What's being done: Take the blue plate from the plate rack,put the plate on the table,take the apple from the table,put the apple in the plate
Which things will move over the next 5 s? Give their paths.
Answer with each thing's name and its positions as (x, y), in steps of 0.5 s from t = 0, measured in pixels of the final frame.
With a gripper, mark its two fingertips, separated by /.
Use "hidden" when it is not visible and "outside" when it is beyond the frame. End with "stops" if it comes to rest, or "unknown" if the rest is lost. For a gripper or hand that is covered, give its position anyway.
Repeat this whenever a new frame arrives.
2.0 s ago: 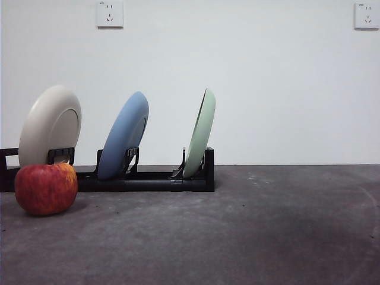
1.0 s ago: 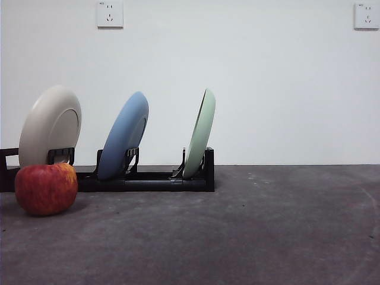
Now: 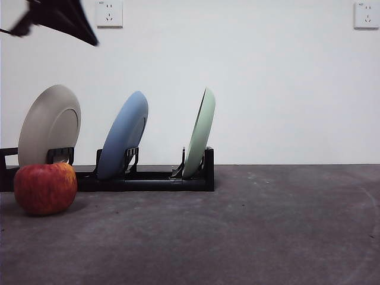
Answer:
blue plate: (123, 136) (123, 136) (123, 136) (124, 136) (128, 129) (129, 105) (153, 9) hidden (141, 15) (151, 194) (146, 233)
left black gripper: (96, 46)/(99, 43) (127, 81)/(145, 72) (133, 102)/(149, 96) (142, 101)/(146, 99) (148, 94)/(152, 91) (146, 70)/(150, 68) outside outside outside (199, 236)/(204, 245) (172, 235)/(193, 265)

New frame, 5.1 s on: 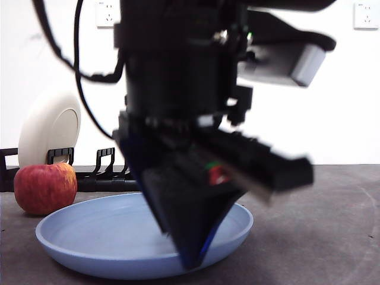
red apple: (46, 189) (46, 189) (46, 189) (46, 189) (46, 189) (45, 189) (48, 183) (85, 145) (140, 128) (161, 182) (158, 201)
left black gripper: (169, 235)/(191, 268) (155, 69)/(173, 75) outside outside outside outside outside outside outside outside outside
right black gripper: outside outside (326, 12)/(333, 14) (109, 55)/(126, 61) (8, 120)/(82, 130) (2, 191)/(73, 187) (18, 190)/(76, 184) (57, 151)/(113, 146) (114, 136)/(170, 130) (130, 192)/(191, 184) (149, 160)/(202, 157)

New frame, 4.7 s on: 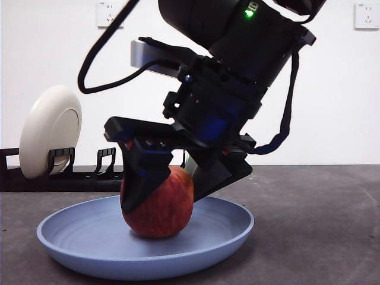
right black gripper: (125, 214)/(188, 204) (170, 112)/(216, 115) (213, 14)/(242, 31) outside outside outside outside outside outside outside outside

